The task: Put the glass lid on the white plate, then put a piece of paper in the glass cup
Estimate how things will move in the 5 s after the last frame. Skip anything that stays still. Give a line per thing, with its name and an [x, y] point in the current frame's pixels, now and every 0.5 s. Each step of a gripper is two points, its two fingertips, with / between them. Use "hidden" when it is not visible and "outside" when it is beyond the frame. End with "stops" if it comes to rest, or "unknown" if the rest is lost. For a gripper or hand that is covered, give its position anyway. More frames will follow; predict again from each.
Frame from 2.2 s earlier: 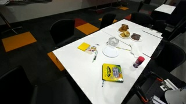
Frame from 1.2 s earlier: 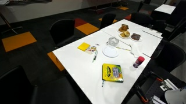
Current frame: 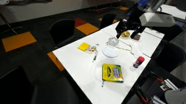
gripper: [131, 37]/[118, 37] [131, 36]/[118, 36] [134, 31]/[123, 33] [127, 24]/[121, 28] [122, 23]/[117, 26] [123, 22]/[117, 25] [128, 22]/[124, 25] [127, 28]/[124, 31] [125, 28]/[122, 30] [121, 30]/[118, 33] [116, 34]/[114, 36]

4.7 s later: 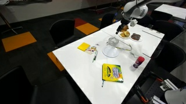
glass lid: [114, 40] [114, 40] [114, 40] [114, 40] [113, 41] [112, 42] [111, 43] [112, 46] [114, 51] [114, 51] [112, 50]
gripper: [120, 31]/[117, 34] [115, 34]/[113, 37] [116, 35]/[113, 38] [115, 37]/[113, 39] [114, 37]/[114, 38] [115, 36]/[114, 36] [112, 36]/[111, 37] [113, 46]/[113, 47] [116, 49]/[116, 50] [115, 49]/[115, 49] [113, 46]/[113, 47]

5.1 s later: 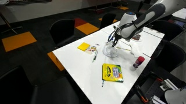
small piece of paper: [97, 45] [97, 45] [97, 45] [97, 45] [97, 45] [97, 45] [97, 45] [97, 45] [98, 43] [99, 41] [108, 38]
gripper: [113, 45]/[113, 47] [114, 38]/[112, 42] [114, 31]/[113, 35] [113, 32]/[112, 37] [107, 38]/[107, 42] [103, 41]/[103, 45] [100, 43]/[100, 47] [99, 43]/[98, 46] [98, 43]/[98, 44] [98, 41]/[98, 42] [108, 39]/[108, 39]

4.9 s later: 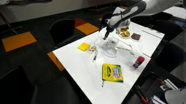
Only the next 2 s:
small piece of paper: [104, 39] [117, 37] [118, 39] [113, 41] [109, 42]
gripper: [104, 39]/[104, 40] [118, 37]/[118, 37] [119, 39]/[119, 39] [116, 40]/[115, 41] [110, 40]/[109, 42]

